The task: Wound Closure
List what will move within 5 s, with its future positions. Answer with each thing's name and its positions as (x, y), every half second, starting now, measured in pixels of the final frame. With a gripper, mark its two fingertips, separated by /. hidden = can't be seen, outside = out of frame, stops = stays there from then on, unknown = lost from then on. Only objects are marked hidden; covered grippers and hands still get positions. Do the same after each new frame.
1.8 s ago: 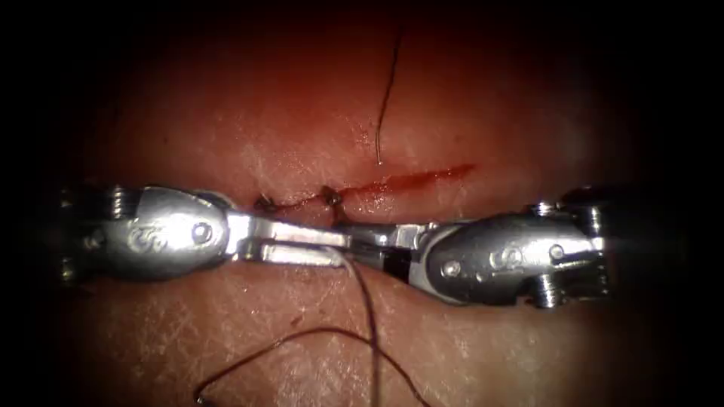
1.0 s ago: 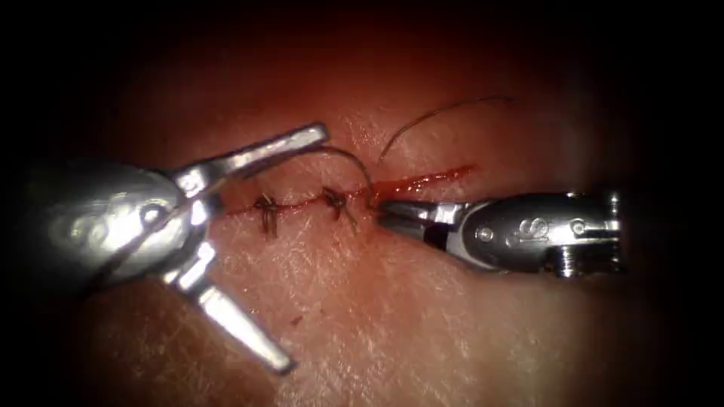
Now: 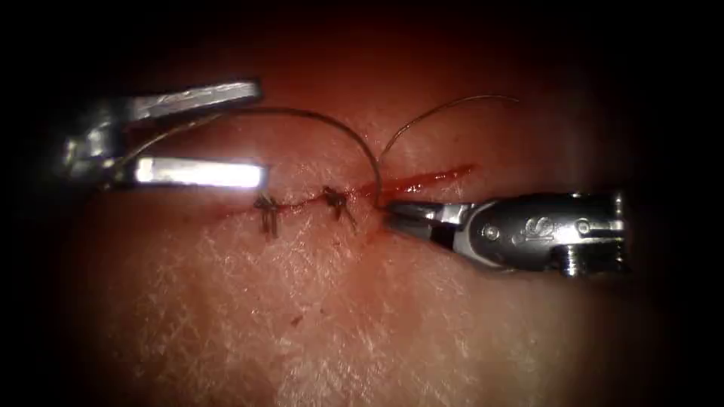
dark suture thread: (301, 113) (298, 108) (300, 117) (306, 139) (321, 152) (353, 171) (381, 183) (387, 173) (369, 185) (347, 180) (325, 174)
left gripper: (259, 89)/(267, 176) (252, 71)/(262, 178) (261, 83)/(269, 167) (279, 120)/(281, 153) (287, 133)/(289, 162) (315, 151)/(316, 177) (346, 159)/(347, 181) (382, 139)/(382, 157) (387, 163)/(387, 177) (405, 156)/(404, 172) (423, 149)/(421, 167)
right gripper: (386, 208)/(385, 222) (386, 209)/(384, 222) (386, 211)/(384, 223) (385, 211)/(383, 224) (416, 204)/(414, 220) (495, 187)/(492, 206) (524, 177)/(521, 198) (387, 194)/(386, 207) (368, 195)/(364, 213) (367, 175)/(353, 215) (365, 155)/(342, 217)

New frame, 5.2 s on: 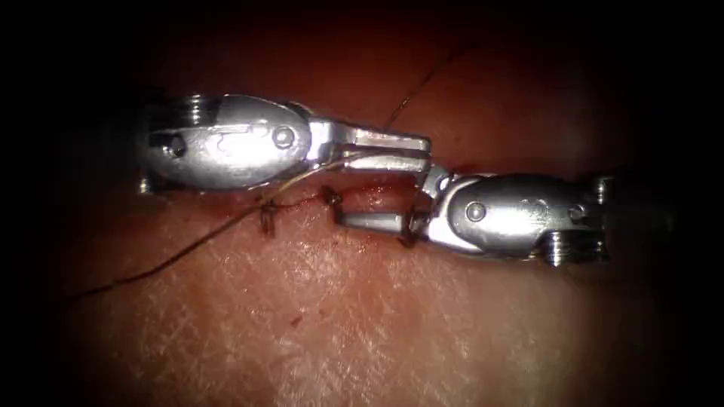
dark suture thread: (317, 172) (312, 154) (314, 178) (330, 203) (335, 209) (332, 208) (319, 208) (315, 207) (310, 209) (310, 204) (326, 182)
left gripper: (430, 146)/(428, 165) (404, 116)/(402, 131) (389, 148)/(386, 163) (382, 183)/(379, 199) (384, 201)/(381, 218) (386, 204)/(383, 220) (384, 203)/(381, 218) (382, 202)/(379, 217) (382, 203)/(379, 218) (374, 197)/(371, 213) outside
right gripper: (364, 147)/(337, 218) (340, 152)/(319, 231) (343, 168)/(329, 250) (362, 154)/(341, 231) (387, 126)/(352, 193) (388, 110)/(346, 166) (364, 103)/(320, 153) (359, 114)/(326, 153) (355, 118)/(323, 155) (358, 124)/(341, 146) (364, 154)/(358, 166)

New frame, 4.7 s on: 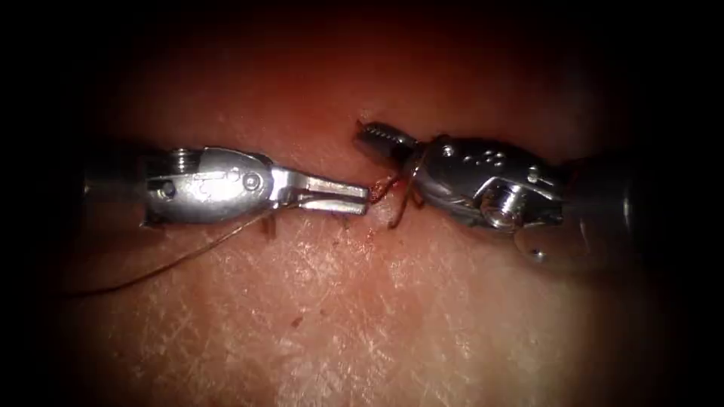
dark suture thread: (311, 201) (336, 169) (361, 138) (374, 136) (382, 141) (391, 147) (386, 149) (381, 156) (381, 165) (366, 136) (355, 126)
left gripper: (369, 193)/(365, 209) outside outside outside outside outside outside outside outside outside (295, 90)/(295, 110)
right gripper: (361, 128)/(355, 139) (366, 172)/(360, 184) (371, 216)/(364, 228) (376, 229)/(369, 241) (380, 234)/(373, 246) (385, 239)/(378, 251) (378, 254)/(372, 267) (373, 268)/(366, 280) (457, 253)/(430, 337) (408, 181)/(395, 225) (378, 140)/(374, 158)

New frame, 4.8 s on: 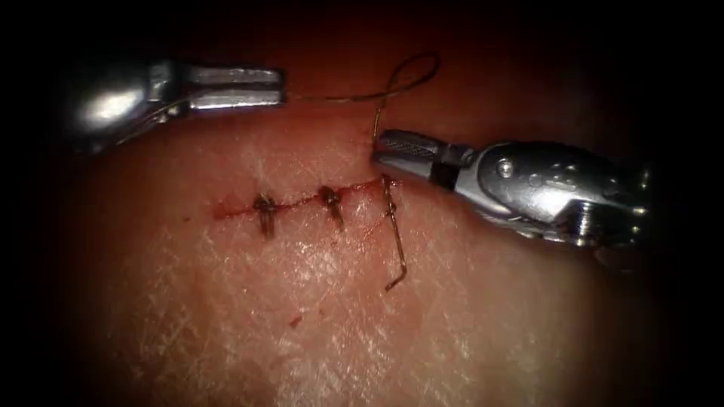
dark suture thread: (356, 119) (352, 137) (348, 155) (344, 173) (341, 188) (339, 199) (338, 201) (334, 199) (333, 209) (363, 239) (385, 250)
left gripper: (284, 78)/(284, 98) (311, 109)/(311, 127) (339, 140)/(338, 156) (362, 166)/(361, 180) (369, 170)/(368, 185) (374, 175)/(373, 189) (374, 178)/(373, 193) (370, 176)/(368, 191) (358, 196)/(357, 212) (357, 271)/(355, 287) outside
right gripper: (379, 138)/(374, 157) (376, 142)/(373, 160) (372, 146)/(371, 164) (369, 160)/(374, 183) (362, 212)/(393, 265) (359, 256)/(406, 322) (367, 264)/(413, 320) (368, 271)/(390, 299) (384, 272)/(392, 284) (416, 218)/(424, 230) (406, 166)/(413, 177)

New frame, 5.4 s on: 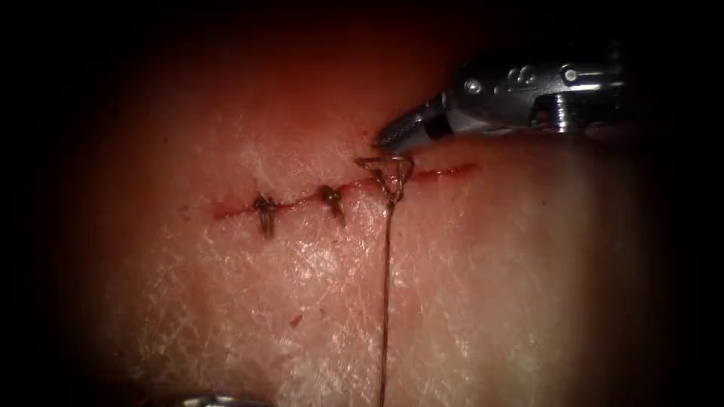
dark suture thread: (388, 243) (390, 245) (387, 254) (387, 254) (348, 246) (331, 260) (314, 256) (308, 206) (318, 208) (325, 219) (328, 226)
left gripper: outside outside outside outside outside outside (303, 207)/(303, 235) (362, 127)/(361, 148) (369, 137)/(368, 154) (366, 173)/(365, 188) (353, 210)/(352, 225)
right gripper: (376, 139)/(382, 150) (373, 110)/(377, 123) (372, 84)/(376, 95) (366, 77)/(369, 88) (450, 80)/(446, 161) (361, 124)/(352, 201) (281, 164)/(270, 239) (271, 197)/(263, 267) (291, 223)/(283, 293) (326, 207)/(312, 268) (374, 165)/(352, 210)

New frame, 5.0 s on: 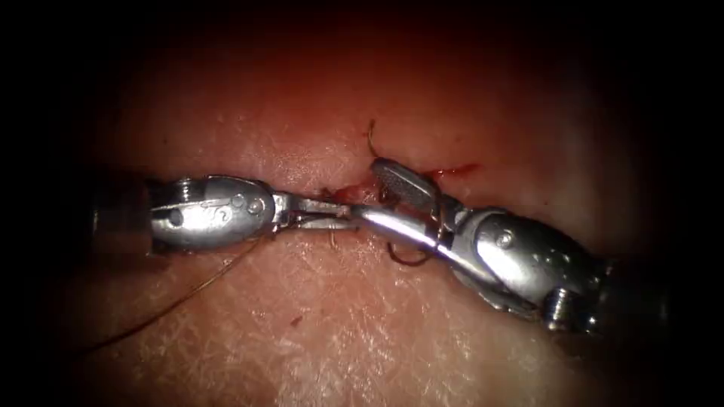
dark suture thread: (328, 226) (362, 254) (362, 251) (357, 248) (343, 234) (330, 219) (332, 150) (377, 130) (384, 127) (386, 132) (394, 131)
left gripper: (353, 210)/(352, 225) (370, 255)/(369, 270) (374, 253)/(373, 267) (369, 250)/(368, 265) (355, 229)/(353, 245) (340, 209)/(338, 224) (311, 122)/(310, 138) outside outside outside outside
right gripper: (374, 165)/(352, 210) (397, 136)/(371, 175) (397, 103)/(356, 146) (371, 112)/(329, 154) (375, 136)/(350, 165) (380, 160)/(372, 176) (395, 177)/(389, 191) (391, 191)/(387, 203) (396, 250)/(391, 262) (439, 191)/(407, 243) (426, 132)/(384, 184)

